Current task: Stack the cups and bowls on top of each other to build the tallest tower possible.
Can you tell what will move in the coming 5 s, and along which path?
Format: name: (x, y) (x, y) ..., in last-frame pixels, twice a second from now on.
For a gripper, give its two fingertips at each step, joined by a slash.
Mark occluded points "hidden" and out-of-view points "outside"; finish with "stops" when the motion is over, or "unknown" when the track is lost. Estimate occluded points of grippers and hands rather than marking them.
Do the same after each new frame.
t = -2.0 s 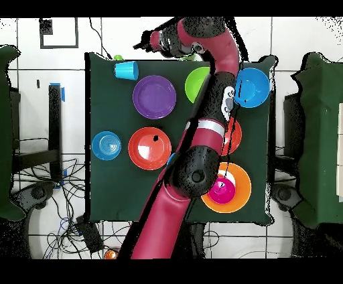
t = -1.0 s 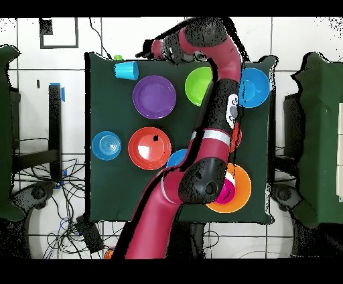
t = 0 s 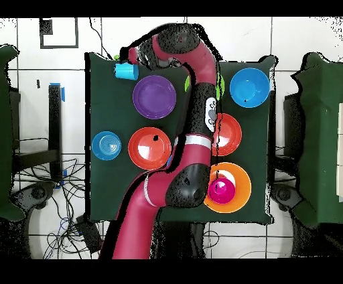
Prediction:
black two-finger gripper: (118, 62)/(123, 63) (124, 67)/(125, 57) (127, 69)/(128, 58) (128, 65)/(130, 58) (128, 64)/(131, 58) (129, 65)/(131, 59) (130, 67)/(131, 60) (129, 70)/(130, 61) (125, 70)/(126, 61) (118, 71)/(118, 61) (116, 71)/(116, 61)

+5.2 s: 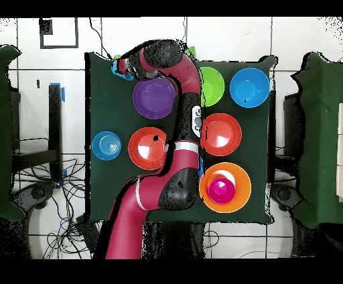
light blue plastic cup: (123, 70) (124, 70) (134, 68) (130, 57) (137, 52) (152, 57) (163, 76) (155, 98) (154, 120) (165, 142) (176, 165)
black two-finger gripper: (115, 71)/(115, 62) (115, 69)/(115, 63) (123, 70)/(124, 65) (121, 59)/(121, 55) (129, 54)/(127, 51) (146, 58)/(142, 56) (158, 77)/(153, 77) (151, 100)/(147, 101) (153, 122)/(148, 124) (165, 145)/(160, 146) (175, 170)/(170, 172)

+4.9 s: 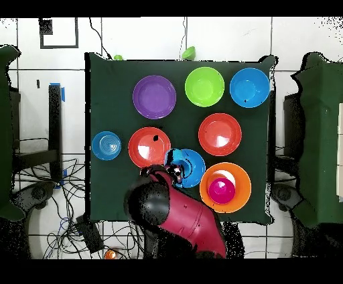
light blue plastic cup: (178, 162) (169, 174) (174, 181) (188, 189) (203, 192) (220, 192) (229, 192) (232, 192) (225, 189) (220, 186) (221, 187)
black two-finger gripper: (177, 168)/(172, 170) (167, 178)/(163, 181) (171, 185)/(167, 187) (184, 191)/(180, 194) (199, 193)/(194, 196) (215, 194)/(210, 196) (224, 194)/(219, 196) (227, 193)/(222, 196) (220, 190)/(215, 193) (216, 188)/(211, 191) (216, 189)/(212, 192)

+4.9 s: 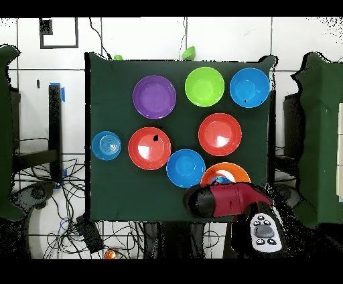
black two-finger gripper: (216, 189)/(212, 192) (215, 190)/(211, 193) (214, 191)/(210, 193) (215, 192)/(210, 195) (216, 194)/(211, 196) (218, 195)/(213, 198) (222, 192)/(212, 198) (223, 188)/(214, 195) (224, 182)/(214, 189) (227, 177)/(217, 184) (226, 175)/(216, 181)

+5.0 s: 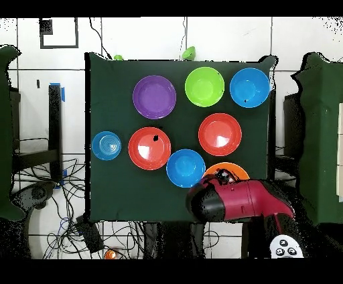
black two-finger gripper: (226, 175)/(216, 181) (212, 162)/(202, 168) (178, 147)/(168, 153) (132, 137)/(122, 143) (107, 134)/(96, 140) (110, 135)/(100, 141) (114, 138)/(105, 144) (117, 140)/(108, 146) (119, 141)/(110, 147) (123, 140)/(114, 146) (118, 139)/(109, 145)

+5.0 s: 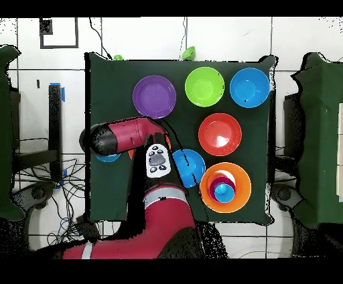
translucent blue cup: (108, 148) (108, 148) (108, 148) (108, 148) (107, 148) (107, 148) (107, 148) (106, 147) (98, 148) (96, 149) (94, 151)
black two-finger gripper: (118, 139)/(109, 145) (118, 138)/(109, 144) (118, 139)/(109, 145) (119, 139)/(110, 145) (122, 140)/(113, 146) (123, 143)/(113, 148) (123, 145)/(114, 151) (121, 147)/(112, 152) (113, 148)/(108, 151) (111, 149)/(107, 151) (109, 151)/(105, 153)

